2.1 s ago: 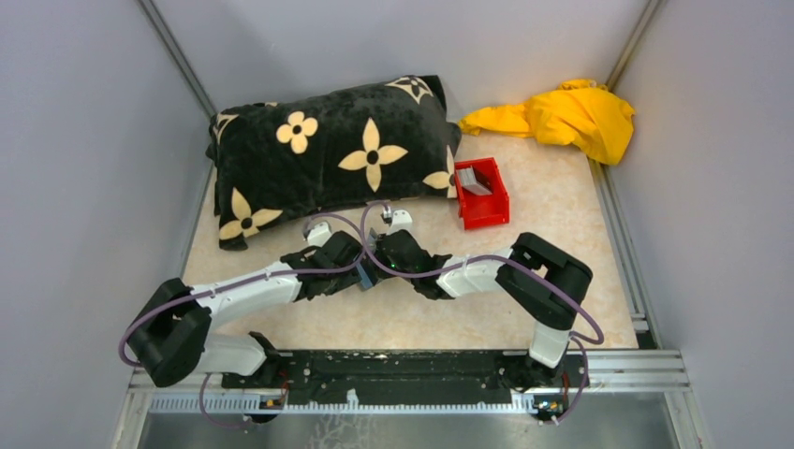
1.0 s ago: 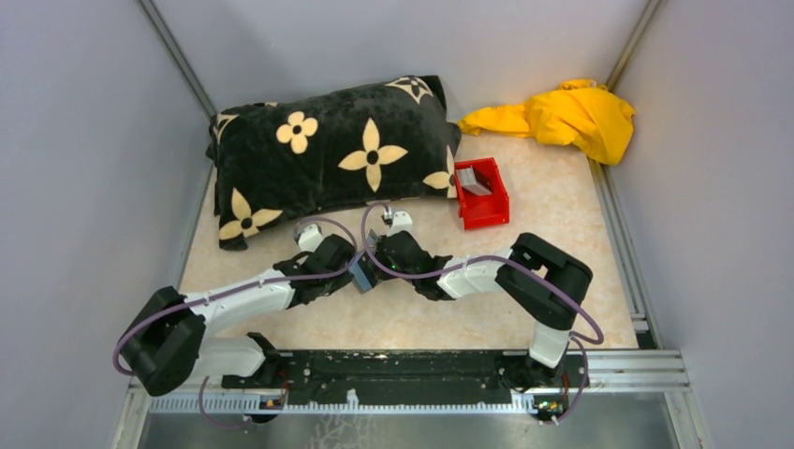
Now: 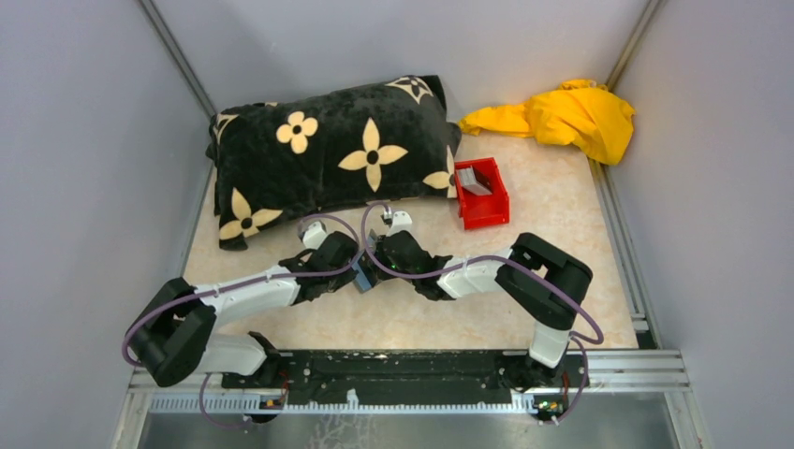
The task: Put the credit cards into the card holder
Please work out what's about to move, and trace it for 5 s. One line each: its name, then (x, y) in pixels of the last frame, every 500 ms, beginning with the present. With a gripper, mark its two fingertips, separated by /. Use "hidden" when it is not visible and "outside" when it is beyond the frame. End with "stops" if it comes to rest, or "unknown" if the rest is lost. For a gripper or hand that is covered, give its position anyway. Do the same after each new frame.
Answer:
blue-grey card holder: (380, 265) (382, 262) (390, 255) (394, 251) (396, 247) stops
black credit card: (373, 268) (376, 266) (383, 261) (390, 254) (397, 246) (403, 239) stops
robot's left gripper: (352, 272)/(353, 271) (357, 267)/(357, 267) (365, 261)/(365, 261) stops
robot's right gripper: (369, 263)/(370, 263) (369, 261)/(370, 261) (380, 257)/(380, 257) (388, 249)/(389, 249) (401, 236)/(402, 236) stops

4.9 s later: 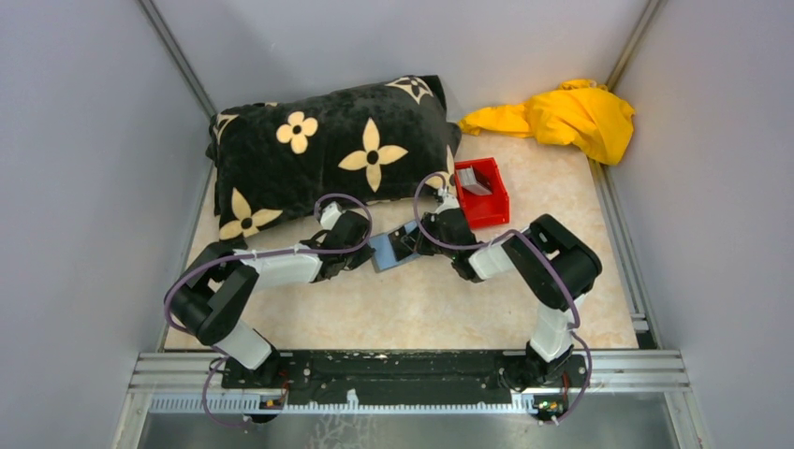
black credit card: (403, 243) (402, 246) (400, 247) (399, 249) (401, 249) (402, 249) (400, 249) (398, 249) (397, 250) (391, 251) (389, 252)
robot's right gripper: (403, 240)/(404, 240) (400, 242)/(401, 242) (400, 246)/(400, 246) (397, 247)/(400, 247) (397, 249)/(404, 249) (398, 251)/(407, 251) (404, 252)/(413, 253) (414, 252)/(415, 252) (410, 248)/(411, 248) (403, 249)/(404, 249) (401, 249)/(402, 249)

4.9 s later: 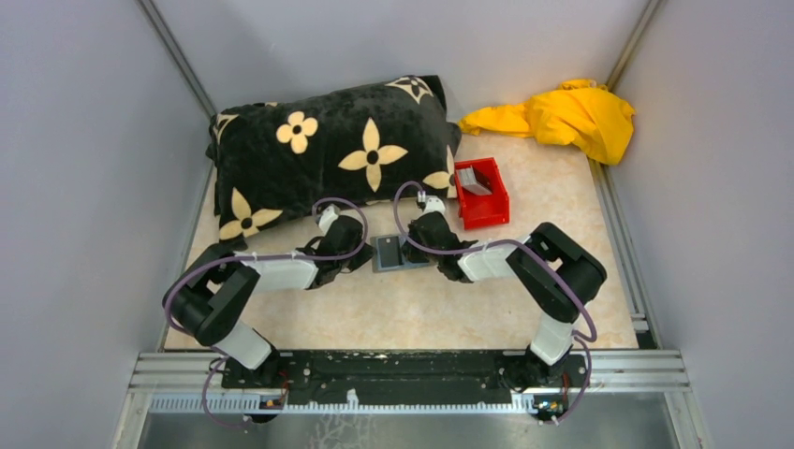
robot's right gripper: (402, 249)/(402, 249) (400, 250)/(400, 250) (400, 252)/(401, 252) (403, 249)/(405, 248) (414, 199)/(432, 197) (456, 169)/(480, 169) (468, 182)/(490, 184) (468, 177)/(489, 179) (467, 171)/(487, 174) (467, 169)/(481, 172) (466, 169)/(478, 172)

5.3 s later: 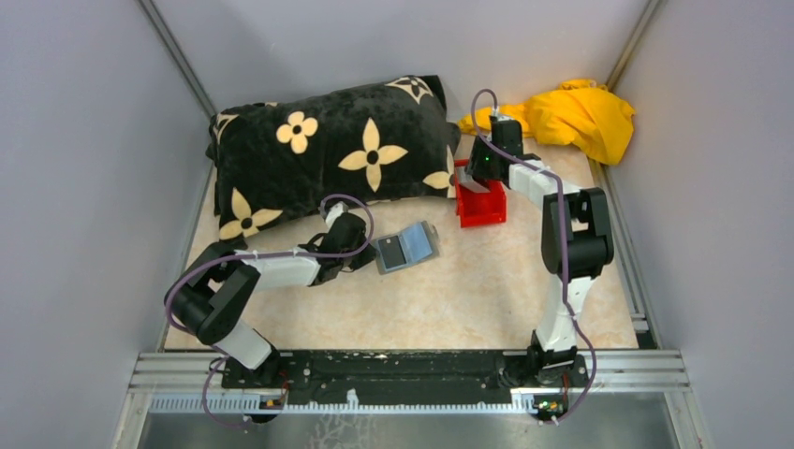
blue-grey card holder: (406, 248) (406, 248) (406, 248) (404, 249) (386, 260) (369, 270) (361, 275) (374, 268) stops
black credit card: (392, 252) (392, 252) (392, 252) (390, 253) (375, 263) (360, 272) (352, 278) (365, 269) stops
black credit card: (480, 179) (478, 179) (475, 178) (476, 177) hidden hidden hidden (418, 210) (414, 212) (405, 224) (395, 252)
robot's left gripper: (374, 257)/(374, 257) (374, 257)/(374, 257) (374, 257)/(374, 257) (374, 257)/(374, 257) (355, 269)/(358, 267) (338, 279)/(350, 272) (324, 287)/(332, 283) (346, 265)/(349, 263) (342, 268)/(347, 266) (333, 262)/(343, 257) (346, 252)/(363, 242)
robot's right gripper: (465, 170)/(477, 172) (464, 168)/(472, 170) (465, 170)/(468, 170) (481, 166)/(482, 166) (490, 155)/(491, 155) (476, 159)/(476, 159) (431, 183)/(432, 183) (413, 194)/(414, 194) (415, 197)/(416, 197) (402, 211)/(403, 211) (389, 251)/(390, 250)

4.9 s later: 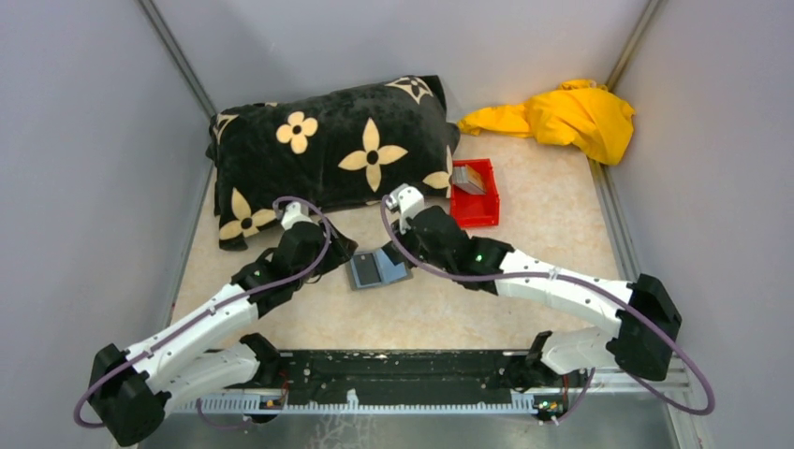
black credit card: (395, 252) hidden (387, 267) (385, 273) (383, 272) (376, 261) (370, 263) stops
robot's left gripper: (338, 252)/(355, 243) (361, 257)/(377, 240) (372, 266)/(387, 246) (377, 268)/(385, 255) (381, 265)/(381, 265) (375, 258)/(375, 258) (369, 259)/(369, 259) stops
robot's right gripper: (394, 243)/(394, 242) (391, 261)/(391, 261) (385, 266)/(385, 265) (378, 270)/(379, 269) (376, 276)/(376, 275) (380, 288)/(391, 274) (401, 264)/(411, 257) (402, 245)/(403, 245) (395, 253)/(396, 253) stops

